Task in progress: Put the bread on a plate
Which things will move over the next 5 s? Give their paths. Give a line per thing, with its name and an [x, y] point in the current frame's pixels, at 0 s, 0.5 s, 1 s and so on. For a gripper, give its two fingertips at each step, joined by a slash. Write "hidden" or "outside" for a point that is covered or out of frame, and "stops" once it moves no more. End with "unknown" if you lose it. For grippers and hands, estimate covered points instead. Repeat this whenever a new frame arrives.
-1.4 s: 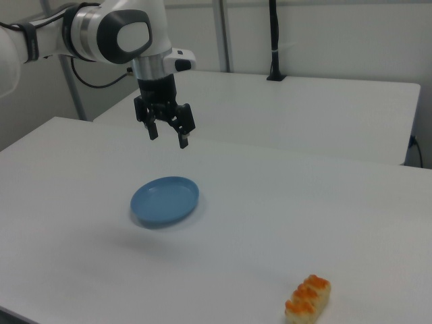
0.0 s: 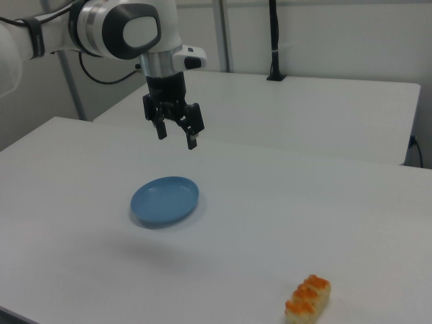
golden bread roll: [308, 300] [308, 300] [308, 300] [308, 300] [308, 300] [308, 300] [308, 300] [272, 252] [218, 180] [198, 186] [179, 194]
gripper: [192, 148]/[164, 139] [209, 158]/[182, 147] [274, 201]/[243, 185] [301, 230]/[271, 212] [318, 277]/[287, 260] [333, 306]/[298, 286] [325, 313]/[296, 298] [302, 265]/[295, 262] [226, 188]/[221, 186] [179, 168]/[175, 167] [168, 185]/[163, 184]

